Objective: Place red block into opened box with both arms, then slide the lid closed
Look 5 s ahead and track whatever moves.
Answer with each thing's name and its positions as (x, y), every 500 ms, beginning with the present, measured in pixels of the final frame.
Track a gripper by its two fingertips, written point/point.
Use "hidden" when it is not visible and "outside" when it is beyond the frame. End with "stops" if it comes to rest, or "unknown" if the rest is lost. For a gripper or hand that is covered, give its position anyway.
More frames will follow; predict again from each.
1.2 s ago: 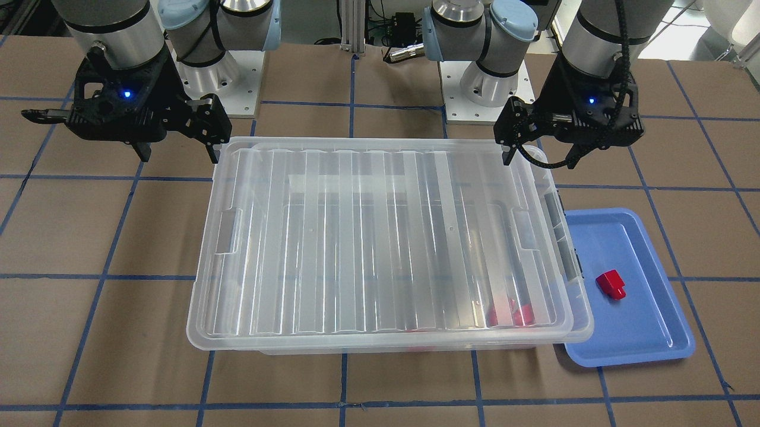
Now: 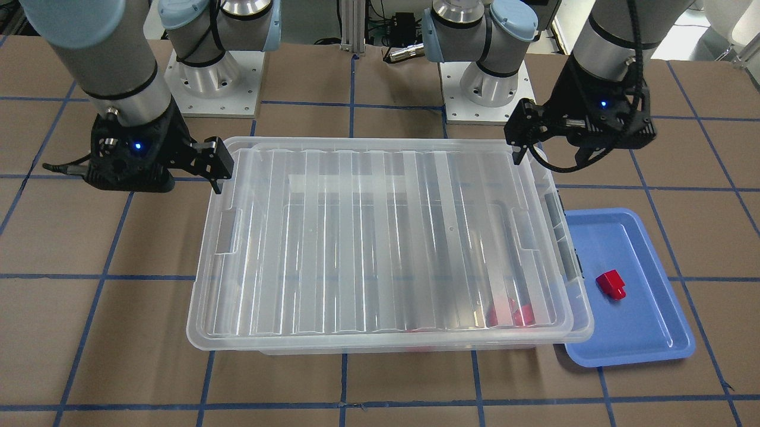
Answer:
clear plastic lid: (378, 237) (378, 237) (359, 237) (316, 237) (265, 236) (254, 236) (249, 235) stops
red block: (612, 285) (612, 285) (612, 285) (612, 285) (612, 285) (627, 269) (645, 251) (634, 240) (580, 239) (526, 237) (491, 238)
robot's left gripper: (583, 168)/(527, 167) (666, 210)/(617, 213) (669, 248)/(630, 253) (643, 275)/(607, 280) (624, 277)/(590, 282) (620, 281)/(600, 283) (646, 270)/(630, 271) (630, 229)/(612, 229) (522, 224)/(503, 224) (498, 233)/(481, 232) (495, 232)/(479, 231)
robot's right gripper: (219, 198)/(162, 196) (226, 220)/(173, 218) (206, 225)/(152, 221) (164, 224)/(105, 218) (104, 218)/(40, 211) (86, 215)/(22, 207) (80, 214)/(15, 205) (80, 177)/(10, 166) (166, 147)/(106, 144) (197, 151)/(134, 147) (197, 154)/(135, 149)

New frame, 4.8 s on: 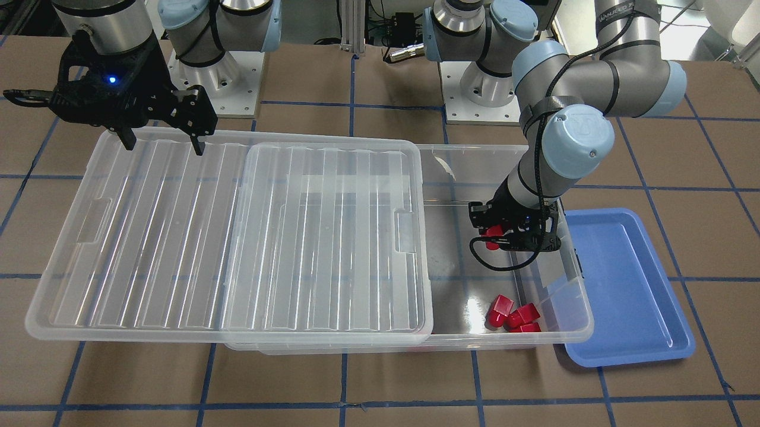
clear plastic lid: (246, 235) (246, 235) (246, 235) (246, 235) (246, 235) (246, 235) (254, 235) (272, 237) (289, 238) (321, 238) (359, 238)
red block: (493, 236) (488, 241) (486, 245) stops
robot's left gripper: (497, 231)/(480, 230) (493, 237)/(477, 237) (492, 238)/(476, 238) (523, 231)/(478, 230) (544, 184)/(488, 182) (547, 157)/(490, 154) (548, 157)/(491, 153) (547, 156)/(491, 152) (552, 155)/(495, 151) stops
robot's right gripper: (198, 153)/(135, 148) (198, 154)/(135, 149) (197, 153)/(134, 148) (191, 154)/(127, 149) (139, 160)/(77, 150) (60, 160)/outside (70, 178)/(17, 174) (79, 181)/(27, 177) (112, 195)/(59, 195) (161, 203)/(107, 207) (203, 204)/(151, 210)

